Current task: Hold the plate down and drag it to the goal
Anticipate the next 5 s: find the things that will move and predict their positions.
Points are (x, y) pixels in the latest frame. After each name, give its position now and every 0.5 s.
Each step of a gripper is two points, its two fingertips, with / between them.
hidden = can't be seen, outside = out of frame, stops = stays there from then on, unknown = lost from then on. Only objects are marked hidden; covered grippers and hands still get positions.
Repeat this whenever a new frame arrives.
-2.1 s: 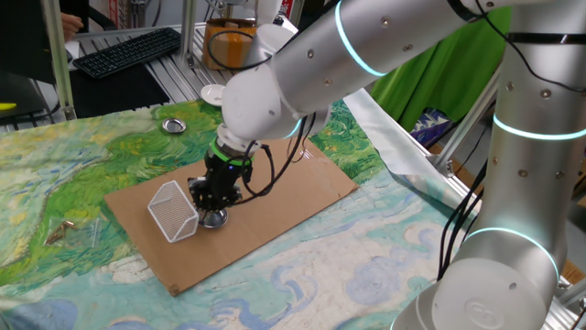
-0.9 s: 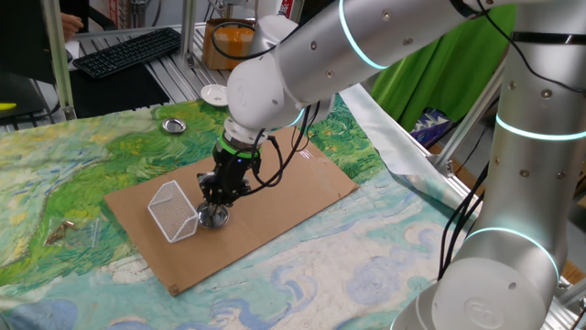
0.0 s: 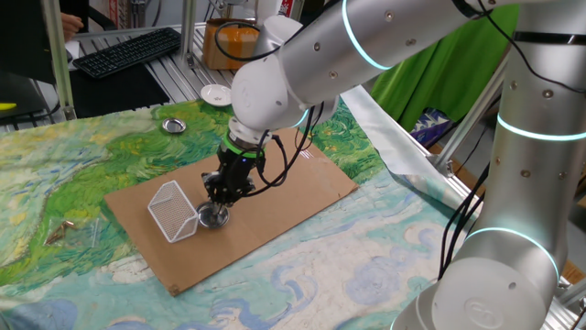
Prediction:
small shiny metal plate: (212, 214) (213, 214) (213, 214) (213, 214) (212, 216) (211, 216) (210, 216) (208, 215) (205, 210) (202, 206) (201, 205)
gripper: (217, 211)/(217, 211) (218, 212)/(218, 212) (218, 212)/(218, 212) (217, 213)/(217, 213) (213, 214)/(213, 214) (209, 214)/(209, 214) (205, 212)/(205, 212) (200, 208)/(200, 208) (197, 203)/(197, 203) stops

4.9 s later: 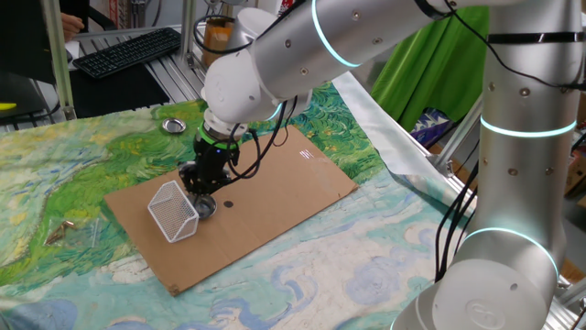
small shiny metal plate: (201, 205) (201, 205) (201, 205) (201, 205) (200, 206) (196, 208) (192, 210) (189, 211) (187, 212) stops
gripper: (194, 201)/(194, 201) (199, 202)/(199, 202) (205, 203)/(205, 203) (205, 205)/(205, 205) (204, 205)/(204, 205) (201, 206)/(201, 206) (197, 209)/(197, 209) (193, 210)/(193, 210) (191, 211)/(191, 211) stops

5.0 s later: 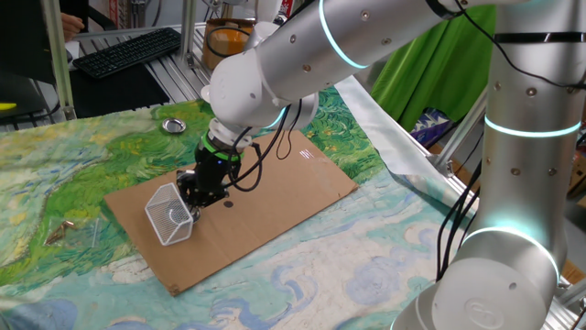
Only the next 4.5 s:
gripper: (188, 213)/(188, 213) (187, 213)/(187, 213) (187, 213)/(187, 213) (187, 213)/(187, 213) (186, 213)/(186, 213) (185, 214)/(185, 214) (186, 211)/(186, 211) (188, 204)/(188, 204) (198, 194)/(198, 194) (211, 183)/(211, 183)

